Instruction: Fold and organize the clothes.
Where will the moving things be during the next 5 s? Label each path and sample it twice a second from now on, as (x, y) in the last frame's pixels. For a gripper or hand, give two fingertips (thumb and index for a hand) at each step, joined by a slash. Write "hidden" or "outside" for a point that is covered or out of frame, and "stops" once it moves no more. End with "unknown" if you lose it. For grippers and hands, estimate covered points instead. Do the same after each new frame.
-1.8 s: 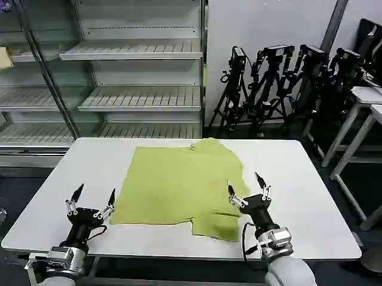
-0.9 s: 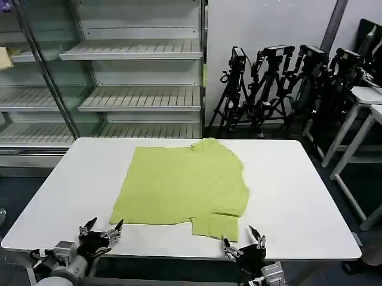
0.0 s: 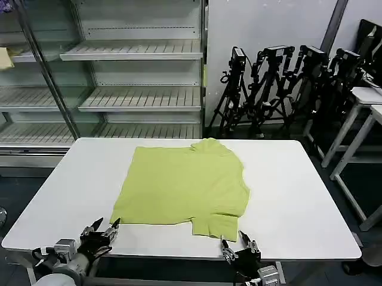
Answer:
lime green T-shirt: (185, 187) (186, 187) (186, 183) (186, 178) (186, 173) (187, 171) (187, 170) (187, 170) (187, 170) (186, 171) (188, 178)
robot's left gripper: (111, 220)/(111, 220) (114, 219)/(114, 219) (114, 206)/(114, 206) (117, 191)/(118, 191) (121, 180)/(122, 180) (125, 176)/(125, 176) (117, 174)/(135, 176) (115, 175)/(134, 179) (125, 186)/(125, 186) (124, 191)/(124, 191) (123, 196)/(123, 196)
robot's right gripper: (235, 233)/(235, 233) (233, 231)/(233, 231) (235, 214)/(235, 214) (234, 186)/(234, 186) (232, 173)/(232, 173) (234, 170)/(234, 170) (226, 169)/(245, 165) (233, 177)/(252, 172) (245, 190)/(245, 190) (244, 195)/(244, 195) (248, 199)/(248, 199)

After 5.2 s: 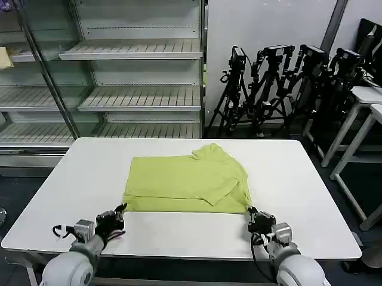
lime green T-shirt: (190, 181) (193, 195) (193, 203) (191, 206) stops
robot's left gripper: (125, 202)/(126, 202) (123, 218)/(123, 218) (109, 227)/(131, 231) (100, 208)/(123, 213) (110, 186)/(131, 191) (116, 175)/(134, 179) (119, 172)/(136, 176) (129, 174)/(129, 174) (133, 176)/(133, 176) stops
robot's right gripper: (252, 205)/(252, 205) (262, 221)/(262, 221) (254, 232)/(277, 224) (251, 200)/(274, 195) (228, 167)/(247, 163) (219, 152)/(236, 149) (219, 156)/(236, 153) (223, 157)/(223, 157) (222, 158)/(222, 158) (222, 157)/(222, 157) (228, 156)/(228, 156)

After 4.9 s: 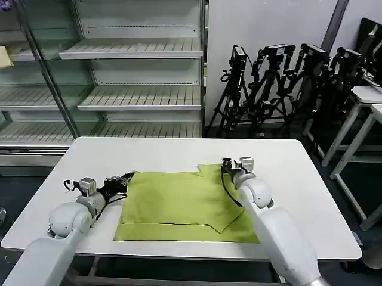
lime green T-shirt: (189, 206) (189, 210) (189, 214) (189, 215) (190, 217) (190, 217) (190, 217) (190, 217) (190, 217) (185, 217) (179, 217)
robot's left gripper: (133, 173)/(133, 173) (135, 180)/(135, 180) (127, 188)/(128, 188) (126, 200)/(126, 200) (127, 206)/(127, 206) (127, 209)/(128, 209) (115, 202)/(134, 209) (112, 204)/(133, 206) (127, 213)/(127, 213) (136, 215)/(136, 215) (129, 212)/(130, 212)
robot's right gripper: (226, 156)/(226, 156) (232, 164)/(232, 164) (236, 173)/(236, 173) (238, 179)/(238, 179) (239, 183)/(239, 183) (238, 186)/(238, 186) (232, 190)/(252, 186) (238, 188)/(259, 184) (238, 189)/(260, 185) (238, 192)/(259, 188) (236, 192)/(258, 188)

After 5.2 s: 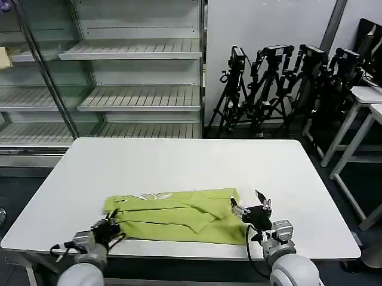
lime green T-shirt: (176, 217) (130, 216) (123, 214) (133, 214) (136, 215) (139, 216) stops
robot's left gripper: (121, 210)/(121, 210) (66, 198)/(67, 198) (68, 182)/(69, 182) (125, 197)/(125, 197) (145, 200)/(145, 200) (151, 195)/(151, 195) (147, 192)/(166, 198) (154, 194)/(177, 199) (121, 189)/(145, 192) (100, 205)/(122, 203) (116, 210)/(116, 209)
robot's right gripper: (235, 192)/(256, 188) (234, 190)/(255, 186) (236, 191)/(258, 186) (242, 189)/(264, 185) (242, 189)/(264, 185) (244, 188)/(266, 184) (242, 189)/(263, 185) (239, 189)/(261, 185) (236, 188)/(258, 184) (234, 189)/(256, 184) (233, 189)/(255, 185)

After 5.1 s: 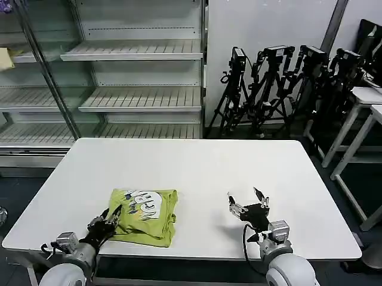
lime green T-shirt: (141, 217) (142, 217) (88, 213) (50, 203) (94, 211) (136, 208) (152, 204) (160, 206) (167, 207) stops
human hand: outside outside outside outside outside outside outside outside outside (348, 203)/(342, 200) (332, 197)/(326, 191)
robot's left gripper: (117, 210)/(117, 210) (121, 210)/(122, 210) (81, 202)/(82, 202) (21, 168)/(22, 168) (113, 200)/(114, 200) (159, 192)/(160, 193) (171, 183)/(192, 190) (182, 179)/(205, 185) (146, 164)/(169, 169) (99, 166)/(123, 170) (88, 168)/(112, 172)
robot's right gripper: (233, 190)/(255, 185) (232, 190)/(253, 185) (230, 189)/(251, 184) (229, 190)/(251, 185) (234, 191)/(255, 186) (242, 183)/(264, 178) (262, 167)/(285, 164) (257, 157)/(280, 153) (246, 157)/(268, 152) (229, 154)/(250, 150) (225, 152)/(246, 147)

